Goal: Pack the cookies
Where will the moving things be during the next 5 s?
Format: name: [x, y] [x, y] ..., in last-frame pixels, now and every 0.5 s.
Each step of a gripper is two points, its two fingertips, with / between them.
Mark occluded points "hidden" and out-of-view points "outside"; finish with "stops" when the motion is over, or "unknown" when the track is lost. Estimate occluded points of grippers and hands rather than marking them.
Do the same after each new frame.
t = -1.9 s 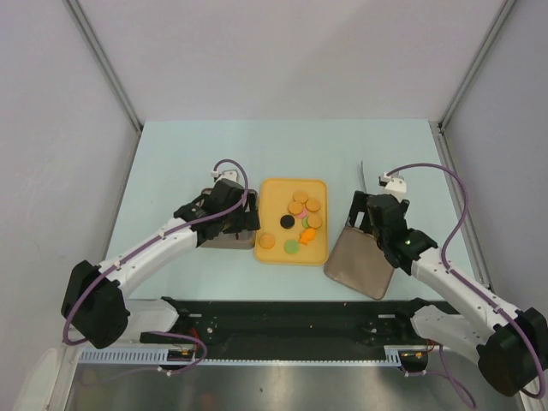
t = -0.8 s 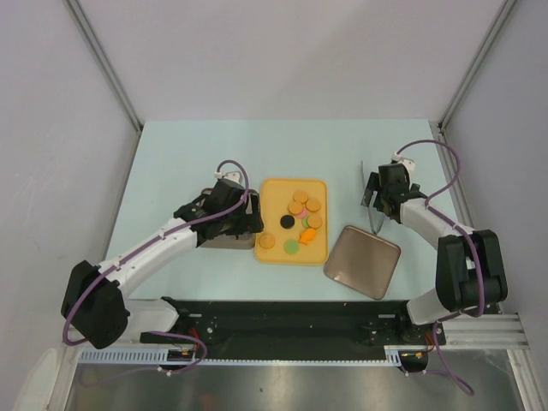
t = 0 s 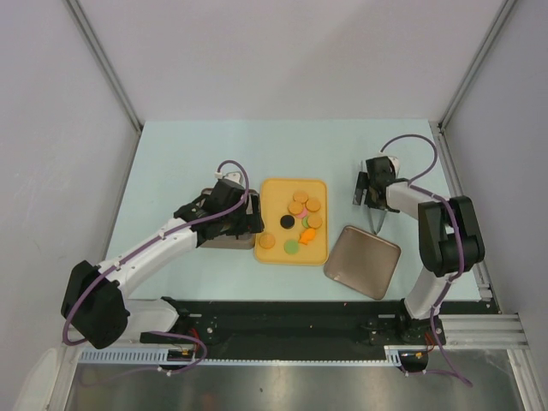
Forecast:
metal tongs: [374, 195] [373, 195] [370, 192] [367, 181] [346, 193] [332, 229] [326, 241] [324, 242] [324, 243] [324, 234] [304, 221]
round orange cookie: [314, 221] [314, 221] [314, 221] [314, 221] [314, 221] [314, 221] [314, 221] [314, 221] [314, 221] [313, 211] [290, 198]
robot's left gripper: [234, 228]/[262, 226] [234, 228]/[262, 226] [234, 229]/[263, 226] [234, 229]/[262, 227] [226, 225]/[255, 222] [221, 224]/[251, 221] [220, 224]/[250, 221] [220, 226]/[250, 224] [220, 227]/[249, 224] [220, 227]/[249, 224] [208, 226]/[238, 219]
robot's right gripper: [362, 202]/[389, 207] [366, 203]/[380, 206] [362, 203]/[374, 206] [362, 187]/[373, 189] [340, 199]/[353, 199] [326, 242]/[340, 239] [327, 246]/[342, 243] [323, 246]/[338, 243] [324, 249]/[336, 246] [325, 247]/[336, 244] [311, 228]/[322, 225]

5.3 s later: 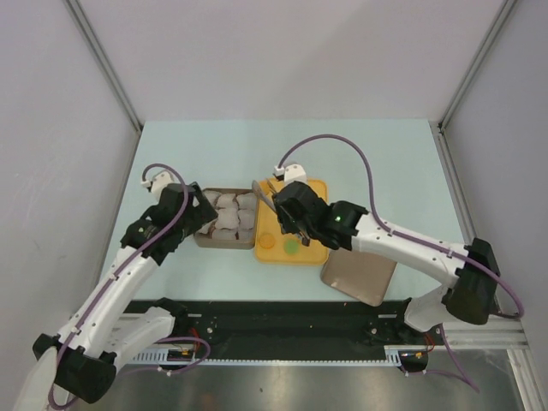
metal tongs: [283, 212] [261, 220] [251, 230] [247, 229] [247, 227] [248, 225] [268, 221] [308, 227] [304, 238] [303, 241] [303, 243]
round orange cookie: [267, 190] [242, 201] [231, 215] [229, 216] [230, 213] [230, 216] stops
robot's left gripper: [184, 225]/[211, 209] [175, 242]/[199, 222] [176, 242]/[200, 222] [176, 242]/[200, 222] [177, 242]/[201, 222] [177, 242]/[201, 222] [178, 242]/[202, 222] [185, 240]/[210, 222] stops
robot's right gripper: [281, 218]/[292, 214] [256, 223]/[266, 217] [251, 236]/[260, 230] [249, 236]/[258, 230] [248, 233]/[257, 227] [246, 233]/[259, 225] [267, 212]/[281, 206] [308, 237]/[321, 233] [299, 246]/[312, 241] stops

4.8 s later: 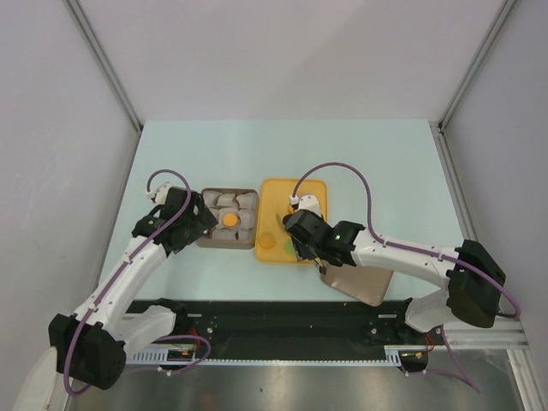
metal tongs: [302, 242] [303, 243] [302, 247] [300, 247] [286, 219] [266, 211] [262, 209] stops
round black cookie: [289, 221] [289, 221] [289, 221] [287, 220] [269, 195] [249, 192] stops
robot's right gripper: [299, 249]/[313, 244] [300, 250]/[315, 245] [300, 254]/[315, 249] [299, 255]/[309, 251] [284, 226]/[295, 222] [265, 215]/[275, 211] stops

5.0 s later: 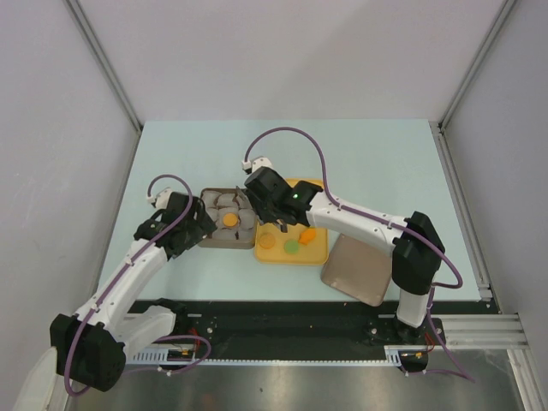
metal tongs: [261, 208] [261, 210] [272, 205] [304, 215] [309, 222] [308, 227] [295, 220] [278, 223] [267, 227] stops
round black cookie: [246, 193] [247, 204] stops
round orange cookie: hidden hidden hidden [295, 208] [295, 208] [295, 208] [279, 198] [259, 199] [248, 208] [246, 212] [246, 215]
robot's right gripper: [261, 214]/[273, 208] [261, 216]/[274, 209] [271, 211]/[285, 205] [309, 224]/[323, 220] [305, 229]/[318, 225] [307, 233]/[317, 230] [294, 225]/[305, 222] [277, 228]/[287, 223] [266, 232]/[275, 227] stops

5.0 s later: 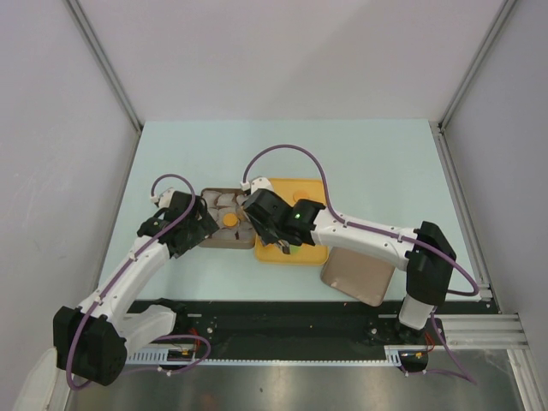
metal tongs: [264, 229] [263, 225] [287, 203] [318, 213] [320, 218] [323, 224] [314, 218] [278, 204] [252, 215] [237, 225] [232, 228]
round orange cookie: hidden hidden hidden hidden hidden [313, 205] [303, 196] [261, 181] [232, 195] [216, 208] [211, 213]
robot's left gripper: [187, 246]/[212, 229] [187, 246]/[212, 229] [187, 246]/[212, 229] [187, 246]/[212, 229] [187, 246]/[212, 229] [187, 246]/[212, 229] [187, 247]/[212, 229] [177, 248]/[201, 228] [159, 259]/[178, 234] stops
robot's right gripper: [263, 234]/[273, 229] [262, 233]/[275, 226] [280, 212]/[295, 206] [316, 219]/[330, 216] [320, 225]/[334, 222] [321, 229]/[333, 227] [316, 224]/[325, 221] [279, 210]/[288, 206] [253, 220]/[261, 215] [235, 230]/[243, 225] [231, 233]/[238, 227]

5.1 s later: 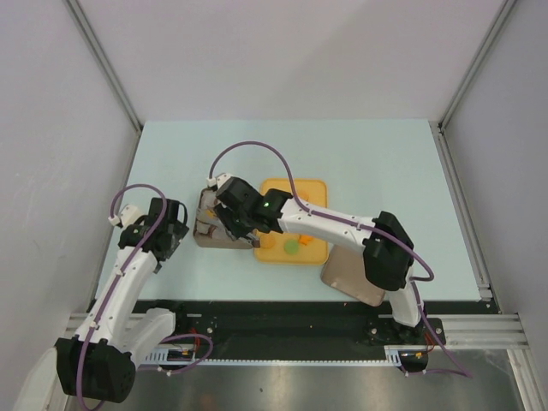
metal tongs: [231, 228] [230, 225] [254, 214] [292, 238] [290, 251] [286, 255] [286, 258] [294, 249] [285, 227] [265, 231] [251, 236]
round orange cookie: [211, 213] [208, 221] [206, 226] stops
round orange cookie: [267, 241] [267, 241] [267, 241] [267, 241] [267, 241] hidden hidden [274, 231] [264, 207] [242, 216] [230, 222]
robot's left gripper: [157, 261]/[175, 235] [157, 259]/[176, 234] [158, 258]/[177, 233] [164, 257]/[184, 233] [165, 257]/[185, 233] [166, 257]/[186, 234] [166, 257]/[186, 234] [167, 257]/[187, 234] [168, 257]/[188, 233] stops
robot's right gripper: [230, 233]/[238, 227] [228, 233]/[240, 224] [250, 221]/[263, 213] [291, 244]/[305, 236] [290, 259]/[303, 249] [285, 264]/[298, 255] [285, 263]/[295, 256] [297, 251]/[307, 245] [280, 230]/[290, 224] [261, 237]/[269, 230] [253, 242]/[261, 235]

